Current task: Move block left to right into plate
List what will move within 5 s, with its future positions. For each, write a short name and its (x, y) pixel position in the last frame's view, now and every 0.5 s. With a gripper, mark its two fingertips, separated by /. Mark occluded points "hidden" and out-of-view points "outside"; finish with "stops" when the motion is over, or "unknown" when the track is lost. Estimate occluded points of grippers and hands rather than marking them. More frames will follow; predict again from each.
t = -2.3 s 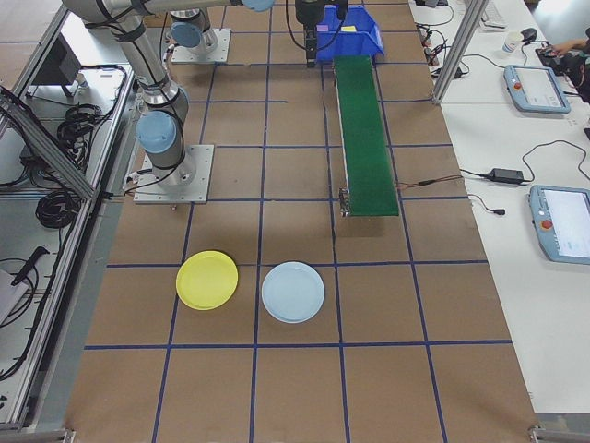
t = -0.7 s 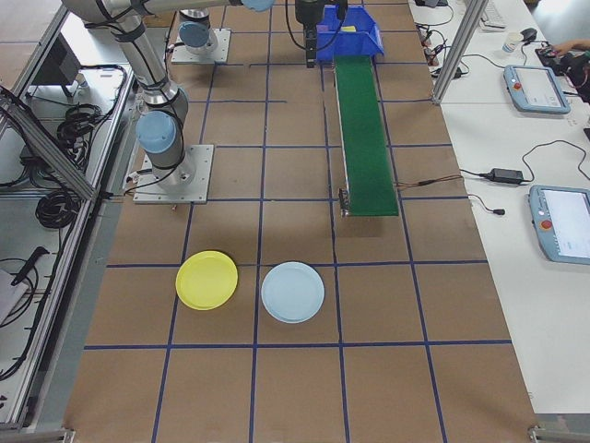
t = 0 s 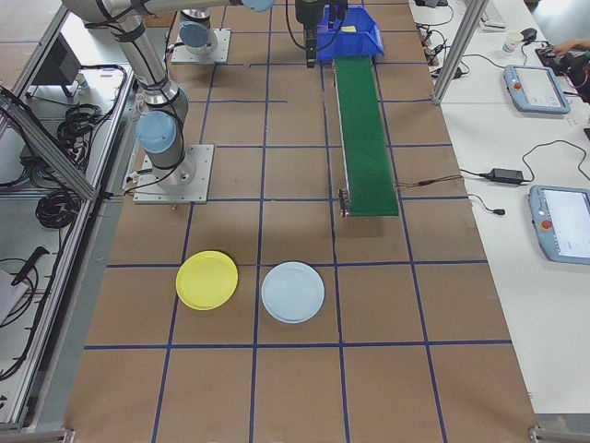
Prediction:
purple block: hidden hidden hidden hidden hidden hidden hidden hidden (355, 61) (357, 66) (359, 73)
robot's left gripper: (334, 17)/(332, 29) (331, 17)/(330, 29) (330, 20)/(329, 32) (326, 25)/(325, 37) (323, 33)/(322, 39) (332, 19)/(332, 24) outside (347, 19)/(347, 23) (353, 46)/(354, 54) (360, 41)/(361, 52) (361, 13)/(364, 24)

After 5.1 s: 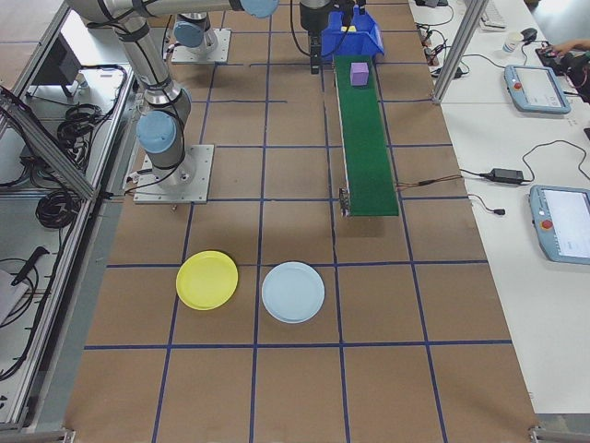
yellow block: (348, 35) hidden hidden (348, 32) (348, 16) (349, 7) (352, 27) (355, 46) (357, 60) (358, 66) (359, 71)
robot's left gripper: (361, 8)/(364, 19) (359, 6)/(363, 17) (358, 20)/(362, 30) (355, 39)/(356, 42) (357, 31)/(358, 32) (355, 6)/(355, 7) (352, 25)/(352, 26) (352, 44)/(356, 52) (362, 41)/(366, 50) (344, 4)/(348, 15) outside
robot's right gripper: (313, 51)/(314, 71) (327, 78)/(329, 99) (342, 116)/(350, 138) (346, 144)/(361, 166) (340, 152)/(359, 171) (344, 162)/(368, 176) (347, 177)/(375, 184) (346, 186)/(374, 190) (355, 187)/(381, 185) stops

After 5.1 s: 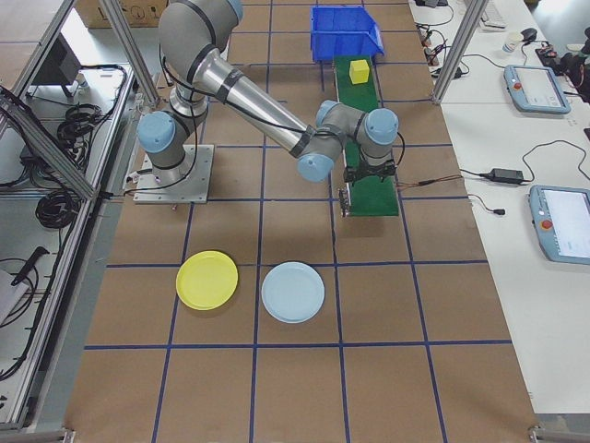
purple block: hidden hidden hidden (372, 159) (373, 166) (372, 177) (368, 192) (337, 228) (312, 259) (298, 278) (299, 281)
yellow block: (360, 72) (360, 77) (361, 82) (362, 87) (363, 92) (363, 98) (364, 105) (365, 111) (366, 116) (367, 123) (368, 131)
robot's right gripper: (355, 186)/(382, 182) (356, 179)/(384, 176) (359, 170)/(386, 167) (361, 166)/(388, 164) (362, 169)/(389, 167) (370, 173)/(376, 173) (372, 177)/(375, 177) (349, 219)/(352, 219) (307, 255)/(317, 260) (287, 268)/(313, 283) (286, 266)/(310, 284)

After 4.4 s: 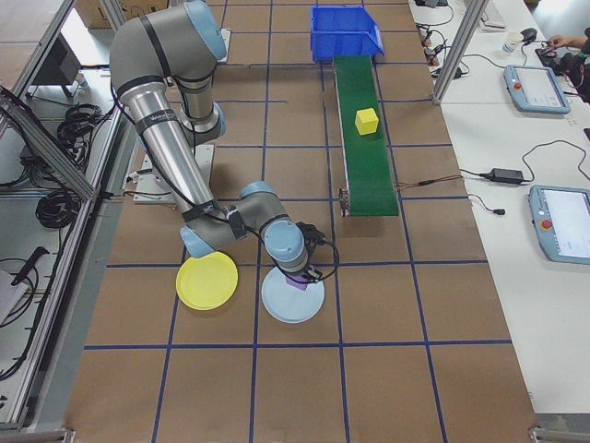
yellow block: (367, 121) (368, 129) (369, 136) (370, 142) (371, 149) (372, 155) (373, 163) (375, 171) (377, 179) (353, 196) (323, 215)
robot's right gripper: (290, 266)/(314, 280) (283, 269)/(307, 286) (312, 238)/(338, 252) (335, 207)/(364, 209) (353, 195)/(381, 191) (363, 186)/(390, 179) (367, 180)/(393, 172) (368, 182)/(394, 173) (378, 182)/(380, 182) (375, 187)/(377, 187) (322, 219)/(326, 219)

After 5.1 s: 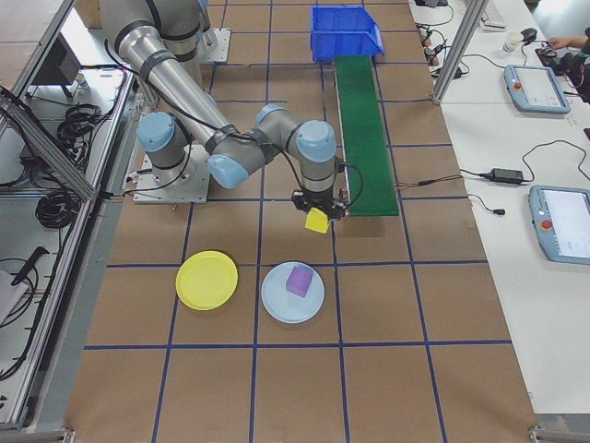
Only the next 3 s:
yellow block: (318, 219) (266, 240) (214, 262) (200, 268) stops
robot's right gripper: (311, 222)/(314, 224) (253, 241)/(256, 243) (210, 257)/(217, 268) (197, 254)/(208, 281) (205, 254)/(215, 281) (267, 226)/(281, 250) (315, 152)/(327, 171)

